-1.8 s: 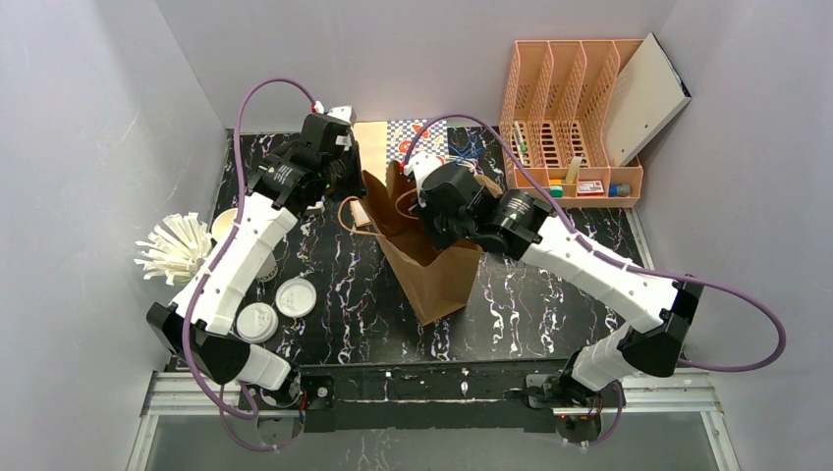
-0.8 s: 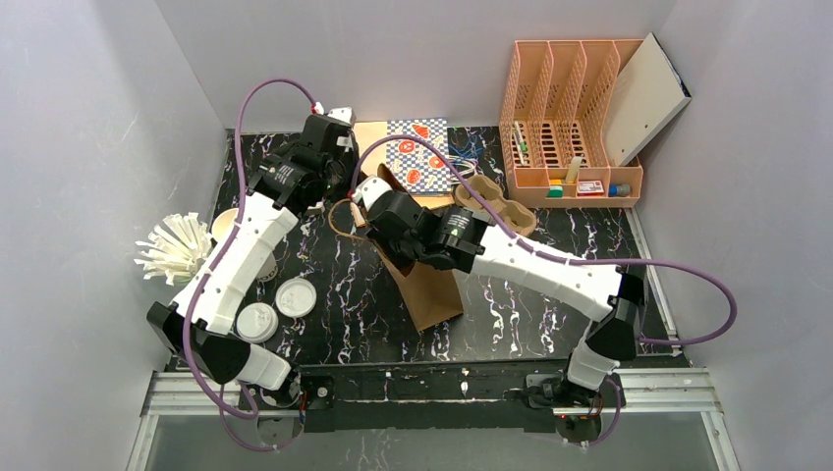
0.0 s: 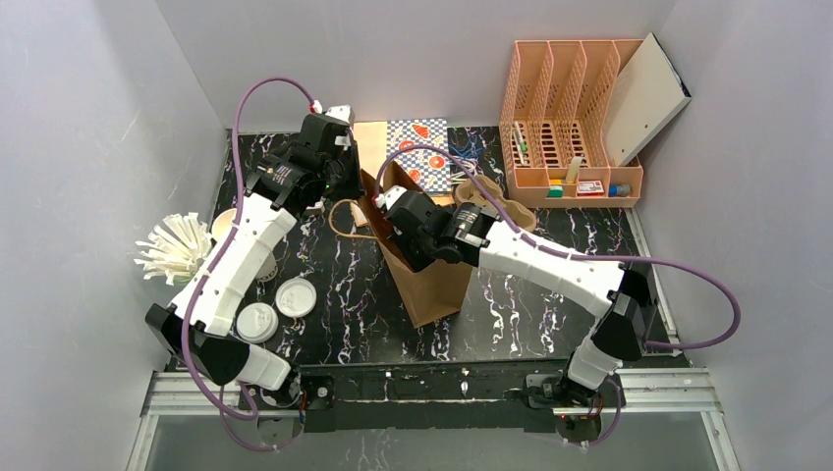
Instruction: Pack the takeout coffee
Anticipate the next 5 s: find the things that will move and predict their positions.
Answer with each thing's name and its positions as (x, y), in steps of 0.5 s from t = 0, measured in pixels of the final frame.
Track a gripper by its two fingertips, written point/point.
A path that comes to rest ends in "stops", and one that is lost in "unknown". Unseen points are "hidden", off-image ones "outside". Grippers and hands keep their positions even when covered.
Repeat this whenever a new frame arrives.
brown paper bag: (418, 247) (417, 244) (415, 241) (415, 241) (415, 232) (422, 223) (430, 232) stops
robot's left gripper: (360, 188)/(362, 188) (359, 184)/(360, 184) (360, 184)/(362, 183) (361, 185)/(363, 185) (356, 176)/(358, 176) (352, 177)/(354, 177) (354, 191)/(379, 189) (311, 201)/(336, 198) (331, 233)/(349, 230) (333, 204)/(361, 202) (331, 182)/(361, 181)
robot's right gripper: (415, 261)/(415, 261) (423, 269)/(423, 269) (426, 275)/(426, 275) (398, 277)/(398, 277) (431, 260)/(431, 260) (469, 239)/(469, 239) (442, 250)/(442, 250) (436, 259)/(436, 259) (438, 275)/(438, 275) (436, 265)/(436, 265) (422, 231)/(424, 230)

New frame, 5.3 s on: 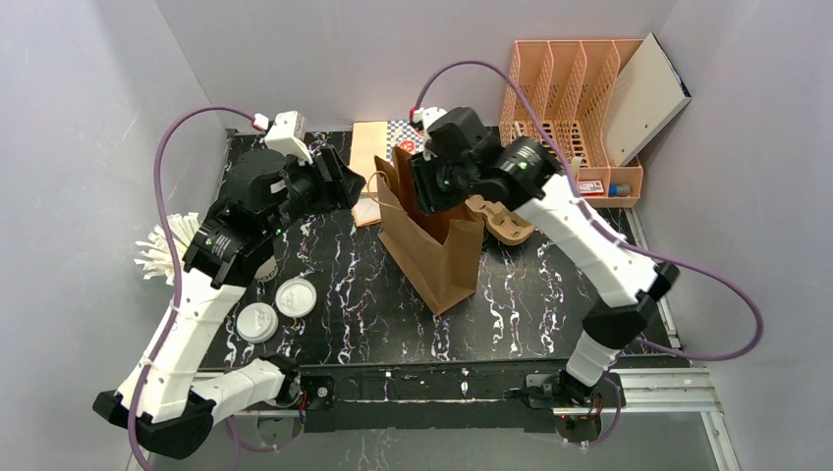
brown paper bag: (429, 238) (429, 238) (429, 238) (427, 236) (405, 229) (382, 230) (337, 237) stops
brown pulp cup carrier: (495, 210) (495, 210) (495, 210) (495, 210) (495, 210) (495, 210) (495, 210) (495, 210) (499, 207) (510, 214) (515, 245)
brown pulp cup carrier: (495, 212) (495, 212) (495, 212) (495, 212) (495, 212) (495, 212) (495, 212) (495, 212) (499, 209) (510, 216) (515, 248)
robot's left gripper: (334, 180)/(363, 178) (334, 182)/(366, 178) (333, 187)/(369, 178) (366, 184)/(377, 180) (347, 162)/(348, 161) (315, 158)/(317, 157) (300, 150)/(310, 147) (264, 132)/(300, 123) (282, 124)/(317, 119) (363, 122)/(393, 121) (446, 169)/(474, 176)
robot's right gripper: (417, 205)/(430, 199) (460, 182)/(493, 174) (520, 172)/(556, 189) (509, 184)/(538, 205) (500, 190)/(527, 211) (491, 192)/(515, 212) (488, 199)/(508, 216) (491, 201)/(506, 213) (494, 204)/(506, 213) (511, 199)/(524, 209) (506, 249)/(521, 255)

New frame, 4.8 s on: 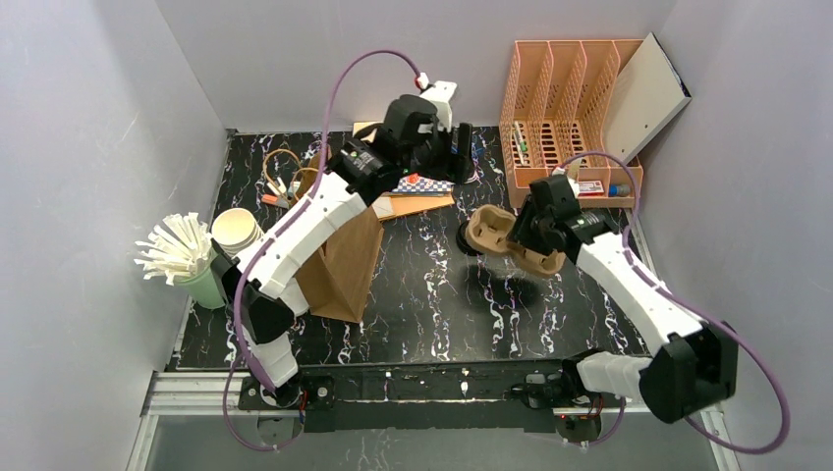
brown pulp cup carrier: (515, 241) (513, 255) (510, 269) (508, 281) stops
brown pulp cup carrier: (515, 243) (513, 258) (510, 272) (508, 284) stops
robot's left gripper: (442, 158)/(471, 165) (464, 240)/(482, 246) (447, 262)/(452, 262) (444, 266)/(449, 266) (428, 256)/(433, 255) (428, 258)/(433, 258) (430, 259)/(435, 259) (438, 261)/(450, 261) (447, 264)/(460, 263) stops
robot's right gripper: (511, 236)/(526, 243) (505, 272)/(520, 276) (503, 275)/(521, 279) (498, 274)/(517, 276) (467, 278)/(477, 275) (459, 287)/(469, 283) (463, 281)/(465, 280) (464, 269)/(466, 269) stops

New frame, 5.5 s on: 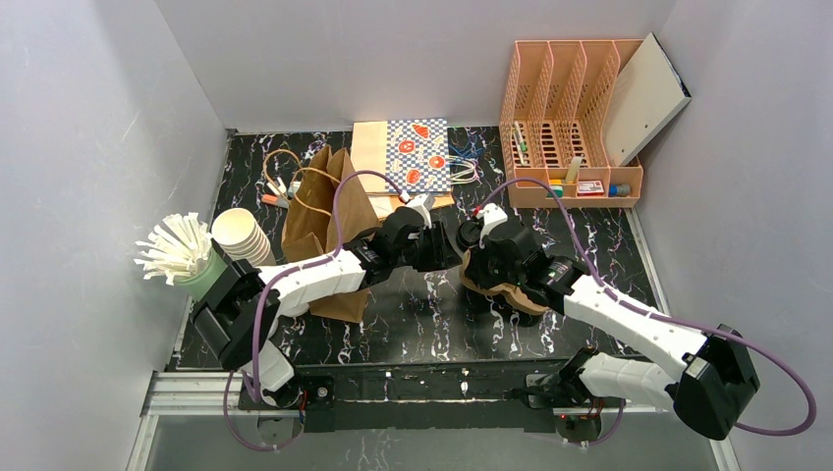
robot's left gripper: (449, 261)/(460, 260) (452, 262)/(464, 261) (454, 265)/(464, 265) (453, 270)/(461, 269) (449, 272)/(457, 272) (450, 272)/(458, 272) (450, 272)/(458, 272) (449, 273)/(457, 273) (446, 272)/(455, 272) (447, 266)/(458, 266) (437, 277)/(444, 275)
robot's right gripper: (467, 271)/(468, 271) (466, 271)/(468, 271) (467, 272)/(468, 271) (467, 270)/(468, 270) (463, 262)/(483, 257) (488, 267)/(524, 274) (492, 279)/(521, 288) (501, 281)/(517, 286) (501, 275)/(517, 281) stops

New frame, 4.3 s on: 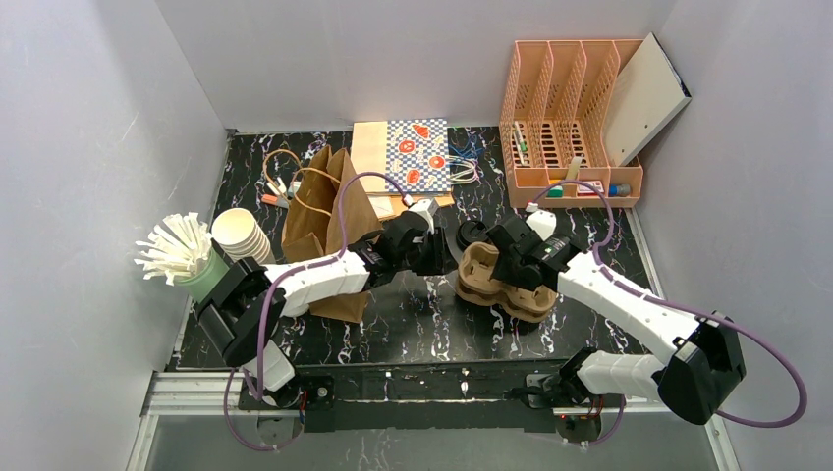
brown pulp cup carrier: (508, 277) (506, 275) (506, 275) (507, 274) (509, 274) (508, 274) (508, 273) (513, 274) (519, 253) (525, 230) (529, 216)
robot's left gripper: (447, 265)/(457, 265) (436, 278)/(444, 276) (448, 274)/(453, 272) (456, 273)/(461, 271) (463, 273)/(465, 272) (459, 275)/(461, 275) (461, 278)/(462, 278) (469, 282)/(470, 281) (473, 285)/(474, 285) (477, 282)/(479, 282) (476, 291)/(477, 290)
robot's right gripper: (501, 274)/(518, 279) (500, 269)/(517, 275) (500, 269)/(516, 275) (501, 268)/(517, 274) (501, 271)/(517, 277) (498, 273)/(516, 279) (499, 270)/(517, 275) (504, 272)/(523, 278) (507, 254)/(527, 259) (524, 217)/(541, 222) (526, 217)/(541, 222)

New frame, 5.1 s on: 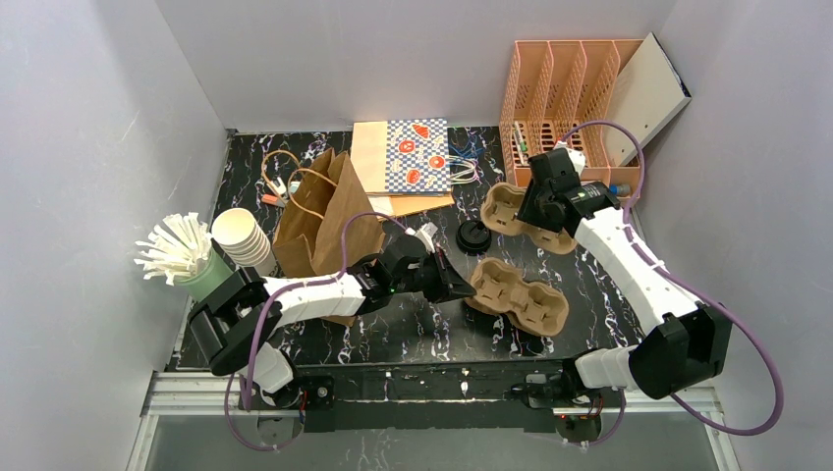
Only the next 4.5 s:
brown pulp cup carrier: (528, 217) (526, 220) (523, 220) (501, 229) (446, 254) (407, 290) stops
brown pulp cup carrier: (518, 297) (515, 299) (514, 302) (514, 303) (514, 303) (514, 303) (513, 303) (544, 286) (581, 267) (581, 267)
robot's left gripper: (474, 293)/(476, 292) (469, 299)/(472, 297) (457, 289)/(473, 288) (452, 256)/(469, 260) (380, 189)/(402, 192) (344, 191)/(366, 193) (346, 194)/(368, 196) (344, 193)/(367, 195) (342, 192)/(365, 194) (332, 183)/(359, 185)
robot's right gripper: (525, 216)/(540, 221) (524, 217)/(538, 222) (519, 217)/(534, 222) (497, 228)/(512, 230) (434, 254)/(449, 250) (413, 284)/(443, 269) (441, 331)/(446, 329) (496, 305)/(499, 305) (549, 243)/(559, 250) (440, 261)/(465, 257)

